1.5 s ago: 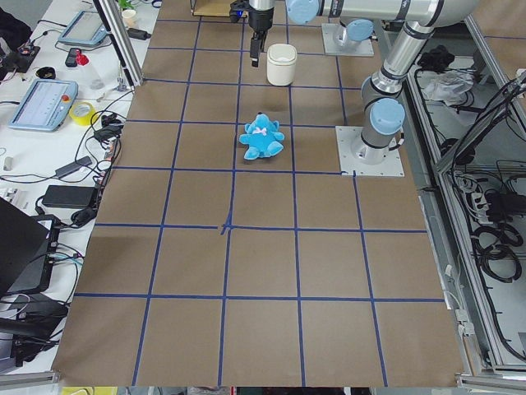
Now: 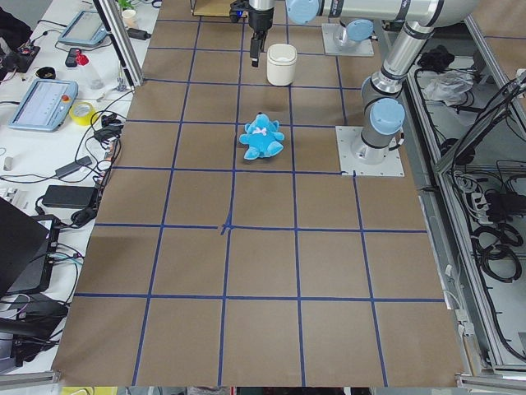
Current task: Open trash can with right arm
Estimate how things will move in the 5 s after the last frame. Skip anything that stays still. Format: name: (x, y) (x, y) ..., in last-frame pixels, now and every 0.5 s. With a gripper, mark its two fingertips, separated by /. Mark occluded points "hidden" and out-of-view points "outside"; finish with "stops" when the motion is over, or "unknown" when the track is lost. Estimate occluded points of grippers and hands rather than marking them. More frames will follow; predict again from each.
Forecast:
right gripper: (260, 21)/(260, 20) (260, 21)/(260, 20) (260, 21)/(260, 20) (262, 21)/(262, 20) (268, 22)/(268, 21) (275, 24)/(275, 22) (278, 34)/(278, 32) (280, 43)/(280, 41) (280, 45)/(280, 43) (279, 45)/(279, 44) (271, 42)/(271, 40)

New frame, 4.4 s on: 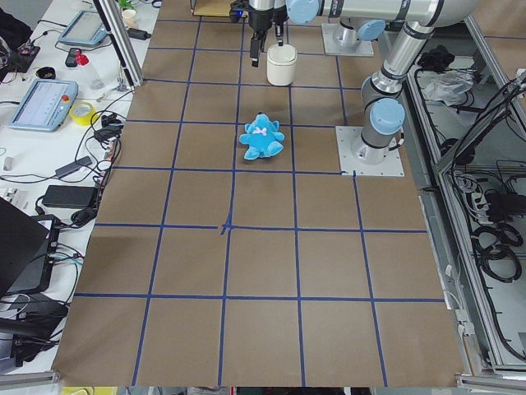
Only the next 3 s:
right gripper: (280, 46)/(280, 44) (272, 42)/(272, 41) (265, 38)/(265, 37) (263, 30)/(263, 29) (261, 26)/(261, 25) (261, 24)/(261, 22) (260, 21)/(260, 20)

